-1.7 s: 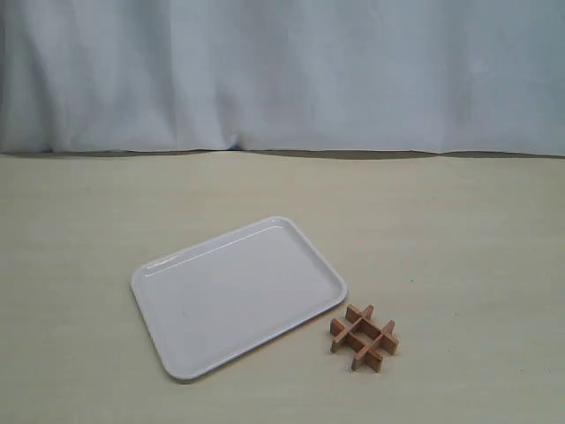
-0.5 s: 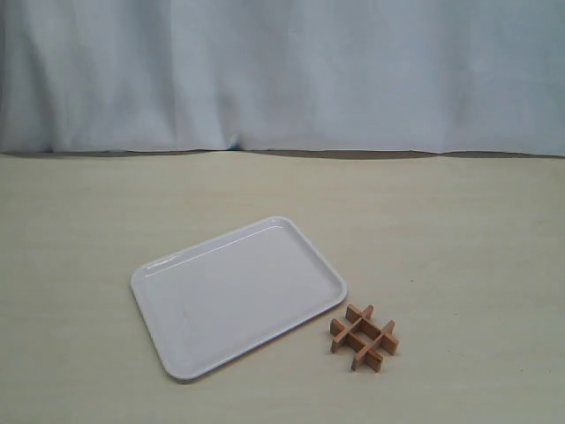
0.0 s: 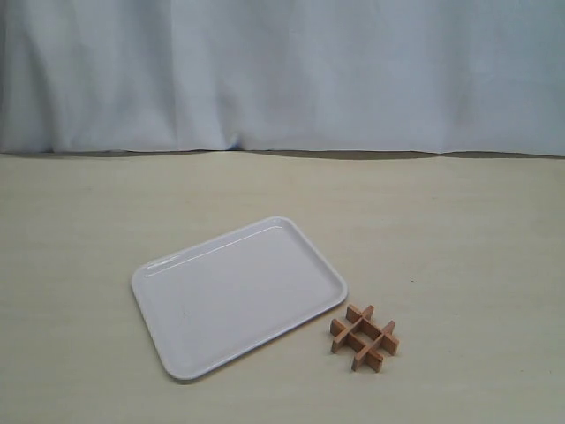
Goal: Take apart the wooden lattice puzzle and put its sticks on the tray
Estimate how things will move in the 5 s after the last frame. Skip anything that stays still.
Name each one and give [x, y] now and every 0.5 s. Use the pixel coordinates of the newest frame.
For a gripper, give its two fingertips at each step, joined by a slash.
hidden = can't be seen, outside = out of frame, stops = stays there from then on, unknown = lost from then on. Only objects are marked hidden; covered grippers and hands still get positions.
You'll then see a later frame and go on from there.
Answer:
notched wooden stick: [373, 345] [373, 345] [373, 345] [373, 345] [373, 345] [373, 345] [373, 345] [371, 344] [368, 341] hidden [197, 294]
robot's right gripper: outside outside [522, 265]/[539, 261] outside [550, 278]/[550, 263] [537, 279]/[531, 250] [530, 280]/[523, 253] [524, 277]/[519, 262] [529, 267]/[527, 262] [516, 200]/[515, 195] [380, 189]/[381, 184]

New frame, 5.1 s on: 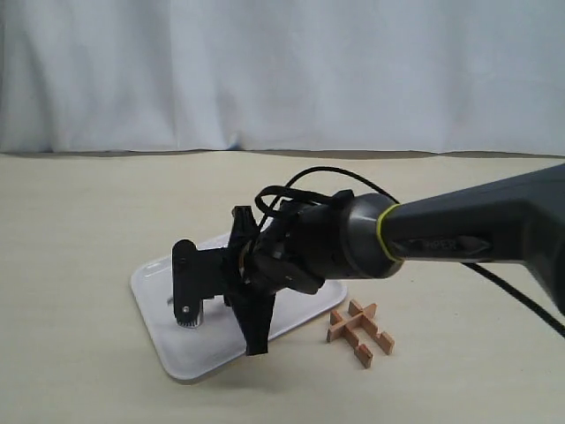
notched wooden stick: [197, 294] [205, 320] stops
notched wooden stick: [351, 322] [351, 322] [351, 322] [351, 322] [351, 322] [346, 319] [346, 302] [291, 246] [230, 254] [217, 260] [217, 260]
notched wooden stick: [351, 338] [351, 338] [351, 338] [351, 338] [351, 338] [343, 336] [340, 331] [341, 330] [341, 331] [340, 335] [340, 337]
notched wooden stick: [371, 327] [371, 327] [371, 327] [371, 327] [371, 327] [366, 327] [356, 330] stops
robot's right gripper: [378, 201]/[379, 195] [427, 194]/[437, 158] [531, 251]/[529, 217] [523, 265]/[517, 231] [517, 268]/[511, 234] [500, 257]/[498, 248] [505, 238]/[504, 233] [472, 178]/[474, 173] [400, 169]/[410, 157] [403, 161]/[426, 140] [438, 225]/[469, 216]

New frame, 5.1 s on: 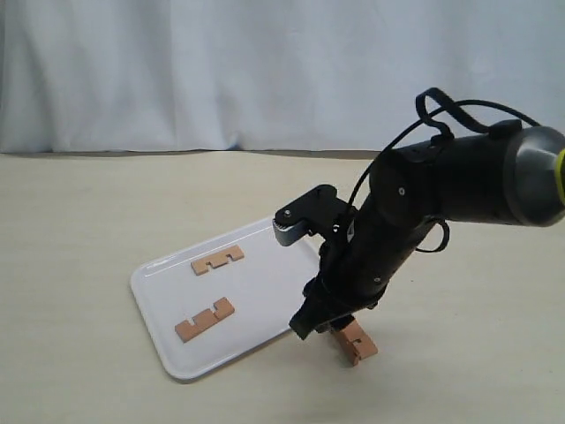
notched wooden stick: [340, 337] [340, 337] [329, 305] [257, 315] [213, 323] stops
notched wooden stick: [354, 331] [354, 331] [354, 331] [354, 331] [354, 331] [354, 331] [354, 331] [354, 331] [353, 331] [348, 307] [295, 295]
robot's right gripper: [441, 239]/[471, 230] [447, 270]/[474, 262] [461, 241]/[465, 239] [375, 193]/[379, 192] [364, 190]/[398, 179] [480, 235]/[522, 223] [475, 275]/[516, 269] [470, 278]/[512, 272] [475, 286]/[503, 283] [496, 233]/[519, 229] [407, 219]/[426, 217]

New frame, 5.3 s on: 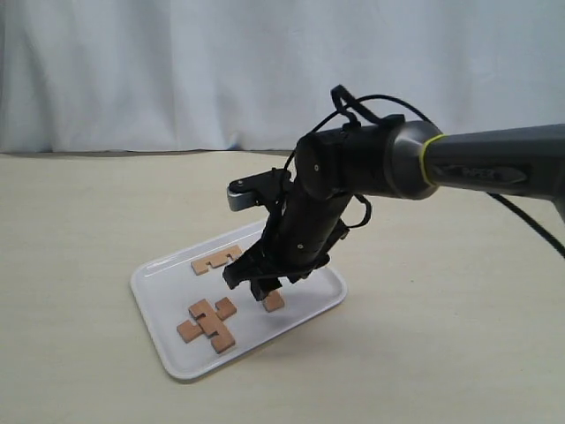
robot's right gripper: [398, 211]/[431, 209] [487, 251]/[490, 250] outside outside outside outside outside outside outside stops

